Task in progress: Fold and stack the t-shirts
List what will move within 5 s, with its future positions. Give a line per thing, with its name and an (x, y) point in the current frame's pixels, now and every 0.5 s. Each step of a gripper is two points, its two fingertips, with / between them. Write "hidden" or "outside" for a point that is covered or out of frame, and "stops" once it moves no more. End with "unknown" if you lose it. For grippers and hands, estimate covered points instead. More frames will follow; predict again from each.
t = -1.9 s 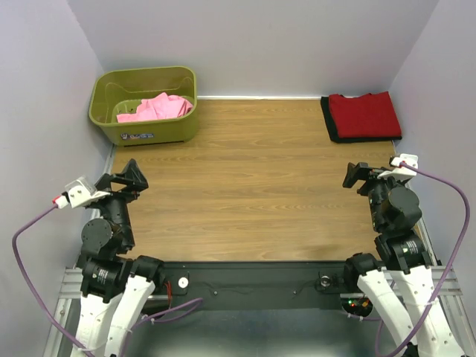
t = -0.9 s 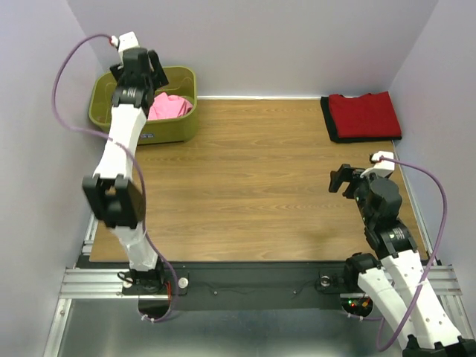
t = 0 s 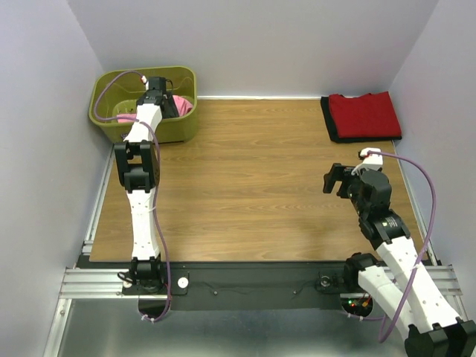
pink t-shirt: (158, 109) (158, 109) (158, 107) (155, 57) (270, 83) (271, 160) (271, 206) (271, 206) (270, 206) (267, 208) (259, 208)
left gripper: (162, 117)/(178, 116) (166, 117)/(172, 117) (160, 106)/(164, 106) (151, 54)/(155, 57) (257, 64)/(253, 69) (237, 113)/(240, 135) (232, 156)/(236, 187) (246, 180)/(246, 208) (245, 200)/(243, 213) (231, 203)/(228, 208) (231, 181)/(228, 184)
right gripper: (325, 193)/(340, 196) (325, 193)/(340, 196) (325, 194)/(339, 198) (327, 194)/(342, 198) (333, 190)/(348, 196) (317, 188)/(334, 192) (302, 192)/(318, 193) (293, 202)/(306, 201) (296, 204)/(304, 204) (299, 197)/(303, 198) (300, 194)/(305, 195)

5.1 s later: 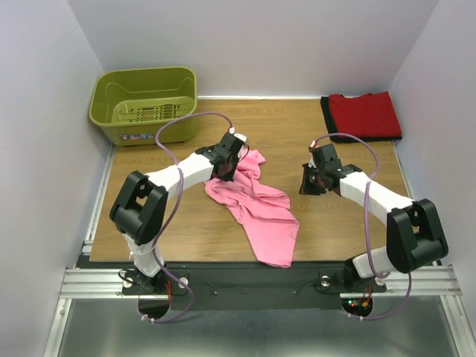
pink t-shirt: (257, 208) (234, 187) (232, 186) (232, 186) (232, 186) (232, 186) (234, 186) (234, 186) (231, 185) stops
left gripper: (231, 178)/(228, 181) (257, 152)/(248, 168) (281, 187)/(273, 201) (282, 192)/(275, 203) (278, 193)/(274, 200) (274, 180)/(271, 184) (257, 140)/(254, 143) (227, 150)/(224, 154) (196, 150)/(195, 154) (183, 143)/(183, 148) (181, 142)/(181, 148)
right gripper: (300, 193)/(305, 194) (300, 192)/(312, 193) (304, 196)/(316, 199) (306, 195)/(317, 197) (306, 195)/(318, 197) (305, 194)/(318, 196) (296, 184)/(311, 187) (275, 166)/(291, 168) (258, 150)/(271, 152) (251, 145)/(260, 148) (252, 145)/(257, 148)

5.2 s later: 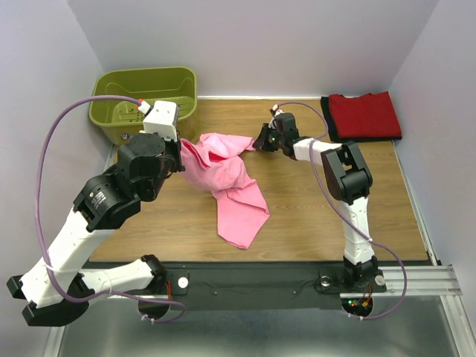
pink t-shirt: (228, 184) (234, 184) (240, 184) (242, 184) (243, 184) (240, 179) (252, 140) (267, 109) (263, 161) (259, 206) (260, 214)
left gripper: (181, 142)/(181, 147) (184, 146)/(184, 151) (188, 149)/(188, 155) (192, 152)/(192, 157) (193, 153)/(193, 158) (185, 136)/(185, 142) (157, 72)/(158, 76) (76, 61)/(80, 66) (101, 67)/(104, 71) (163, 96)/(165, 99) (197, 129)/(200, 129)
right gripper: (253, 146)/(256, 148) (279, 158)/(282, 160) (305, 171)/(308, 172) (314, 177)/(317, 179) (315, 178)/(318, 180) (322, 158)/(324, 160) (358, 89)/(359, 92) (420, 59)/(423, 62) (402, 72)/(405, 75) (352, 111)/(355, 114) (320, 146)/(323, 149)

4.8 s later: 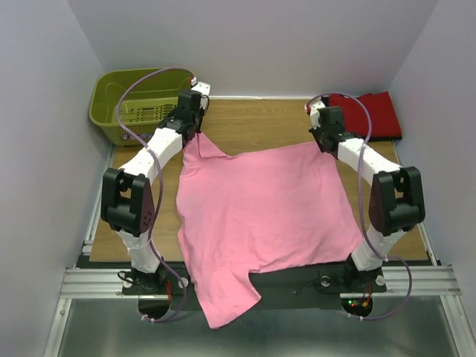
pink t-shirt: (260, 216) (260, 211) (262, 203) (264, 203) (267, 213) (268, 218) (268, 215) (268, 218) stops
left gripper: (198, 132)/(201, 132) (196, 125)/(199, 125) (198, 113)/(201, 112) (200, 122)/(203, 121) (210, 158)/(209, 162) (210, 179)/(209, 184) (210, 154)/(208, 159) (195, 155)/(207, 171) (193, 154)/(207, 171) (200, 153)/(207, 162) (202, 158)/(204, 161)
right gripper: (320, 148)/(323, 151) (320, 143)/(323, 146) (324, 137)/(327, 140) (328, 139)/(331, 142) (331, 149)/(333, 152) (332, 156)/(335, 159) (333, 151)/(335, 154) (307, 156)/(317, 158) (284, 168)/(296, 168) (283, 175)/(294, 175) (319, 162)/(329, 166)

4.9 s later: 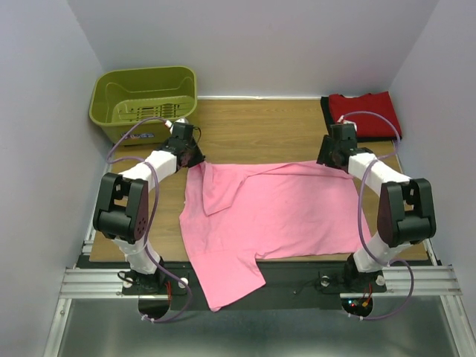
left gripper: (202, 158)/(205, 161) (198, 160)/(200, 163) (199, 157)/(202, 162) (204, 156)/(207, 161) (197, 156)/(199, 159) (188, 175)/(189, 178) (188, 175)/(189, 178) (191, 176)/(192, 178) (191, 175)/(192, 178) (191, 175)/(192, 178) (191, 179)/(191, 182)
right gripper: (318, 162)/(328, 165) (327, 163)/(339, 168) (333, 163)/(345, 170) (333, 162)/(345, 170) (335, 162)/(347, 170) (337, 161)/(348, 170) (337, 161)/(349, 170) (271, 162)/(286, 167) (254, 176)/(265, 178) (236, 190)/(244, 190) (236, 199)/(240, 198)

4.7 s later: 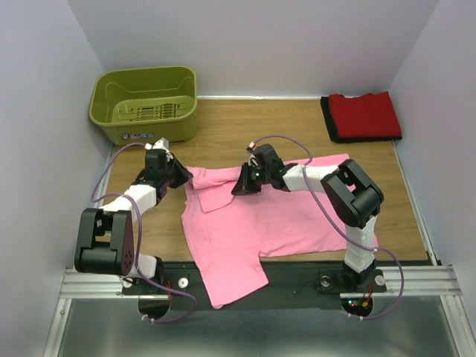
left gripper: (191, 175)/(192, 178) (190, 182)/(190, 185) (188, 186)/(189, 191) (183, 172)/(192, 182) (185, 167)/(191, 174) (184, 172)/(186, 175) (180, 169)/(180, 172) (182, 159)/(183, 164) (180, 141)/(189, 156) (201, 174)/(212, 195) (207, 186)/(215, 203)
right gripper: (232, 193)/(237, 193) (239, 203)/(243, 203) (254, 204)/(259, 204) (314, 154)/(326, 159) (328, 153)/(338, 159) (332, 155)/(341, 160) (339, 154)/(347, 161) (339, 154)/(348, 160) (323, 150)/(334, 157) (266, 184)/(278, 185) (252, 198)/(262, 197)

